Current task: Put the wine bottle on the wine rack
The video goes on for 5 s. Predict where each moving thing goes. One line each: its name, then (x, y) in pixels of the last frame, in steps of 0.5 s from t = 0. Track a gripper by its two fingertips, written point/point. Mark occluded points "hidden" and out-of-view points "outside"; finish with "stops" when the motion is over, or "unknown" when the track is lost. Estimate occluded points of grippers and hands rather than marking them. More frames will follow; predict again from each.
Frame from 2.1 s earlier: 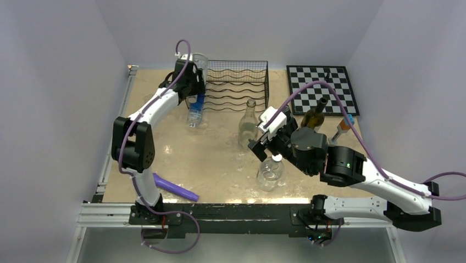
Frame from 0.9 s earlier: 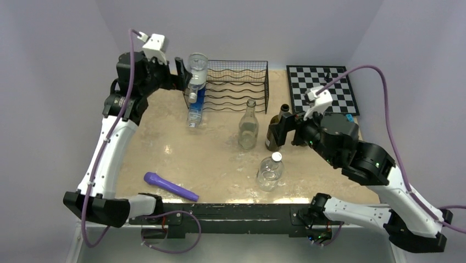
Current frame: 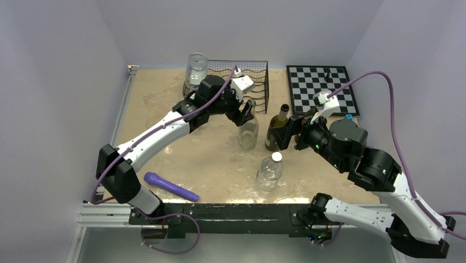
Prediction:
clear glass wine bottle: (248, 127) (248, 127) (247, 130) (237, 123) (224, 123) (217, 121) (214, 119) (209, 118) (211, 110) (215, 98) (220, 95)
robot's left gripper: (243, 103)/(253, 117) (253, 104)/(261, 115) (254, 107)/(259, 113) (243, 94)/(249, 100) (226, 94)/(233, 100) (220, 97)/(226, 104) (216, 96)/(222, 104) (211, 98)/(215, 108) (199, 93)/(210, 122) (195, 93)/(208, 124) (168, 105)/(184, 137)
robot's right gripper: (270, 128)/(293, 122) (275, 130)/(299, 124) (276, 130)/(299, 123) (262, 141)/(281, 124) (231, 150)/(244, 129) (215, 142)/(227, 121) (208, 141)/(220, 118) (207, 137)/(218, 114) (213, 121)/(228, 97) (222, 101)/(238, 78) (223, 95)/(236, 74)

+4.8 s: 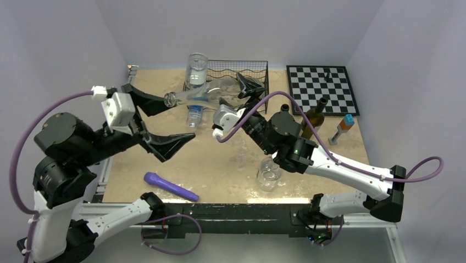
clear glass wine bottle: (216, 93) (225, 97) (229, 108) (229, 111) (227, 113) (226, 115) stops
robot's left gripper: (181, 101)/(196, 132) (158, 87)/(178, 116) (195, 94)/(214, 112) (197, 117)/(211, 133) (204, 122)/(215, 134) (204, 126)/(212, 136) (201, 125)/(209, 135) (200, 123)/(207, 134) (200, 119)/(210, 135) (201, 121)/(207, 133) (202, 126)/(208, 137)
robot's right gripper: (221, 95)/(236, 73) (229, 102)/(237, 81) (232, 111)/(237, 91) (232, 111)/(237, 91) (230, 114)/(234, 94) (231, 117)/(234, 97) (229, 118)/(232, 98) (227, 116)/(230, 96) (228, 115)/(232, 95) (229, 117)/(232, 96) (230, 120)/(231, 99)

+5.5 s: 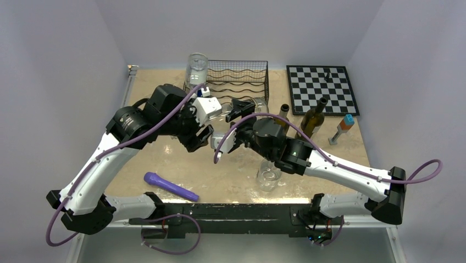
clear glass wine bottle: (225, 116) (225, 118) (226, 120) (226, 119) (221, 109) (212, 104) (205, 112) (205, 127) (206, 127) (211, 122) (213, 115)
robot's left gripper: (199, 128)/(208, 144) (200, 132)/(206, 142) (201, 131)/(207, 141) (201, 129)/(207, 139) (196, 125)/(203, 134) (184, 120)/(193, 127) (180, 129)/(190, 135) (186, 146)/(195, 150) (191, 148)/(200, 150) (197, 143)/(206, 145) (201, 136)/(210, 137)
robot's right gripper: (231, 120)/(232, 99) (232, 122)/(232, 101) (234, 124)/(234, 103) (233, 122)/(233, 102) (227, 118)/(229, 97) (222, 117)/(227, 94) (235, 109)/(248, 87) (255, 103)/(277, 81) (269, 106)/(293, 86) (274, 111)/(297, 92) (275, 114)/(298, 96)

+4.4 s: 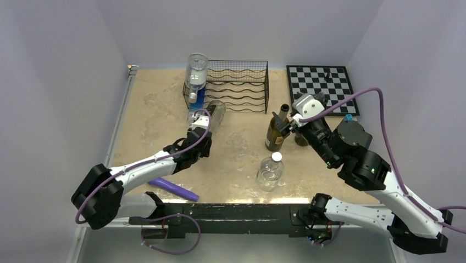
clear glass wine bottle: (211, 123) (213, 116) (216, 106) (218, 100) stops
robot's left gripper: (197, 143)/(206, 145) (201, 136)/(210, 137) (209, 123)/(218, 123) (212, 112)/(220, 112) (213, 110)/(221, 109) (210, 106)/(223, 102) (208, 107)/(225, 102) (198, 102)/(219, 98) (183, 89)/(205, 86) (188, 88)/(210, 88) (191, 90)/(212, 94)
robot's right gripper: (273, 111)/(296, 92) (275, 114)/(298, 95) (277, 116)/(301, 98) (284, 123)/(308, 106) (290, 127)/(314, 111) (290, 127)/(314, 111) (288, 128)/(312, 111) (277, 120)/(302, 107) (276, 115)/(297, 109) (276, 116)/(290, 113) (276, 113)/(283, 111)

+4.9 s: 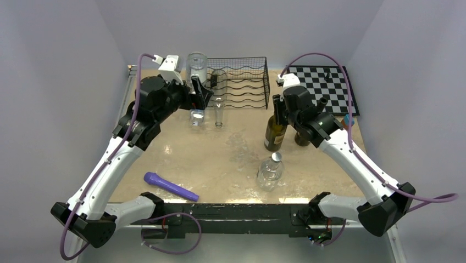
dark green labelled wine bottle: (276, 129) (267, 127) (242, 140) (237, 144) (234, 147) (234, 147) (234, 149) (230, 139) (221, 128) (216, 127) (211, 124)
robot's left gripper: (190, 89)/(212, 92) (199, 100)/(217, 110) (192, 104)/(211, 116) (187, 110)/(206, 123) (209, 124)/(223, 139) (228, 124)/(238, 140) (238, 130)/(242, 138) (232, 122)/(236, 128) (220, 98)/(225, 104) (212, 104)/(218, 110) (206, 100)/(211, 107)
robot's right gripper: (276, 113)/(283, 111) (266, 110)/(273, 108) (236, 128)/(241, 123) (227, 138)/(234, 127) (231, 126)/(244, 110) (254, 119)/(271, 106) (259, 121)/(277, 109) (251, 130)/(271, 112) (229, 143)/(242, 120) (216, 147)/(226, 124) (213, 148)/(219, 130)

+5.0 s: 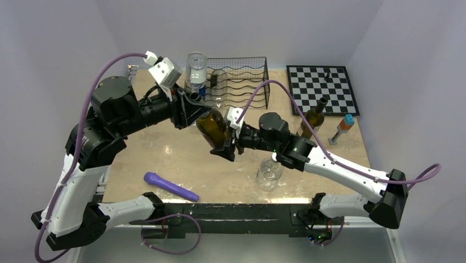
dark green labelled wine bottle: (210, 124) (222, 107) (236, 94) (240, 115) (239, 121) (238, 123) (237, 125) (233, 126) stops
robot's left gripper: (205, 100)/(211, 106) (190, 98)/(205, 122) (172, 94)/(192, 119) (181, 98)/(198, 123) (211, 120)/(225, 137) (210, 130)/(220, 147) (212, 132)/(220, 144) (210, 128)/(217, 141) (211, 129)/(218, 142) (211, 135)/(218, 152) (209, 136)/(217, 155)
robot's right gripper: (213, 148)/(219, 130) (223, 133)/(234, 114) (244, 105)/(260, 86) (252, 115)/(260, 97) (250, 116)/(256, 100) (249, 117)/(254, 101) (249, 121)/(253, 104) (251, 125)/(255, 106) (252, 129)/(257, 109) (252, 128)/(254, 109) (249, 125)/(251, 107)

